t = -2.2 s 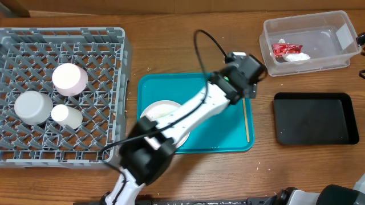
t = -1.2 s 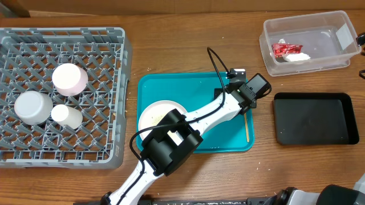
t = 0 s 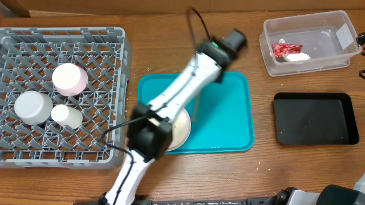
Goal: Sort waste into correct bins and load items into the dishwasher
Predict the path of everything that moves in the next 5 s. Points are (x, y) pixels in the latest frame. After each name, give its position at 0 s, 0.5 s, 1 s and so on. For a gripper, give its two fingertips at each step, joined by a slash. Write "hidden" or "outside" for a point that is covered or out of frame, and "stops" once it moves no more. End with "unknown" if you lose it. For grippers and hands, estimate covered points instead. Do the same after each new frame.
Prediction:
wooden chopstick: (199, 90) hidden (103, 71) (112, 84) (111, 88) stops
robot's left gripper: (200, 73)/(201, 73) (127, 49)/(127, 49) (109, 57)/(110, 57) (101, 59)/(121, 60) (92, 58)/(121, 54) (83, 62)/(113, 46) (96, 87)/(126, 70) (57, 100)/(79, 72) (52, 103)/(72, 74) stops
robot's right gripper: (361, 36)/outside (361, 35)/outside (361, 36)/outside (361, 36)/outside (361, 35)/outside (361, 36)/outside (361, 35)/outside (347, 32)/(356, 62) (223, 75)/(241, 81) (186, 117)/(197, 117) (186, 120)/(198, 120)

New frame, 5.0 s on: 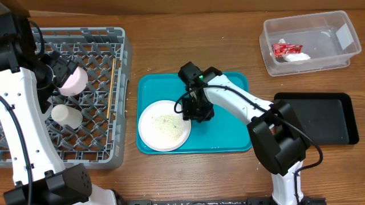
pale pink plate: (164, 126) (191, 119) (206, 115) (206, 115) (206, 115) (206, 115) (206, 115) (216, 114) (230, 103) (271, 99) (311, 95)
white rice: (168, 126) (194, 119) (209, 116) (209, 116) (209, 116) (209, 116) (209, 116) (218, 115) (233, 104) (273, 102) (313, 100)
robot's right gripper: (186, 120)/(198, 120) (215, 115)/(227, 116) (224, 96)/(237, 97) (170, 119)/(183, 114) (175, 122)/(185, 118) (181, 123)/(183, 122) (182, 124)/(185, 123) (193, 121)/(193, 121) (206, 107)/(206, 107) (250, 71)/(250, 71) (302, 70)/(302, 70)

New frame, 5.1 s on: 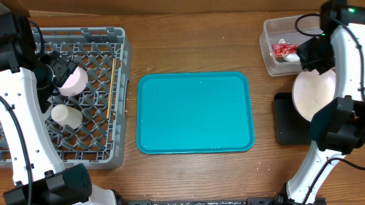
pale pink plate: (319, 95) (320, 95) (319, 98) (318, 102) (325, 97) (322, 91) (294, 84) (267, 77) (241, 78) (218, 93) (195, 107)
white rice: (321, 100) (319, 107) (319, 116) (319, 123) stops
robot's right gripper: (305, 70)/(305, 71) (317, 68)/(317, 68) (328, 71)/(328, 71) (325, 77)/(325, 77) (344, 77)/(344, 77) (347, 71)/(347, 71) (351, 67)/(351, 67) (311, 56)/(311, 56) (191, 75)/(191, 75) (152, 104)/(158, 104) (168, 90)/(198, 91)

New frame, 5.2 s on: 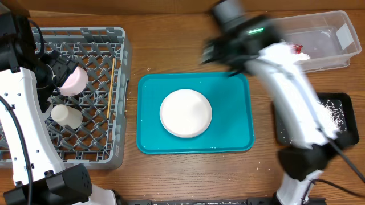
pale pink plate: (186, 113) (186, 113) (185, 113) (185, 112) (185, 112) (179, 115) (156, 67) (126, 43) (125, 42) (117, 44) (116, 47)
robot's left gripper: (52, 103)/(71, 73) (53, 101)/(72, 72) (148, 82)/(175, 69) (209, 105)/(228, 108) (206, 115)/(216, 116) (205, 119)/(205, 119) (180, 61)/(180, 61) (135, 41)/(135, 41) (133, 41)/(133, 41) (125, 41)/(125, 41) (118, 43)/(126, 40)
robot's right gripper: (223, 53)/(254, 63) (338, 43)/(363, 69) (354, 47)/outside stops

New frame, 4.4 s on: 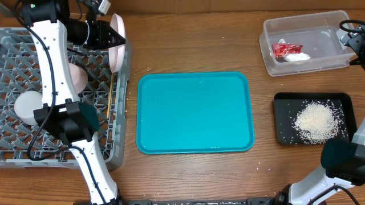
robot's left gripper: (125, 41)/(125, 41) (122, 42)/(127, 40) (101, 46)/(110, 38) (95, 63)/(128, 62) (130, 135)/(159, 134) (126, 127)/(155, 126) (123, 117)/(151, 126) (106, 117)/(137, 122) (97, 120)/(128, 120) (96, 122)/(125, 119) (96, 122)/(125, 119)

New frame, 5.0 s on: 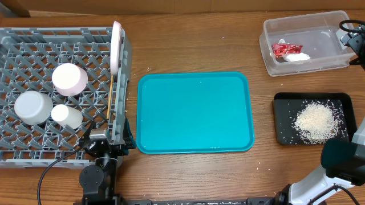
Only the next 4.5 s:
robot's right gripper: (354, 47)/outside (352, 46)/outside outside (309, 71)/(332, 91) (271, 111)/(294, 116) (271, 114)/(298, 116) stops

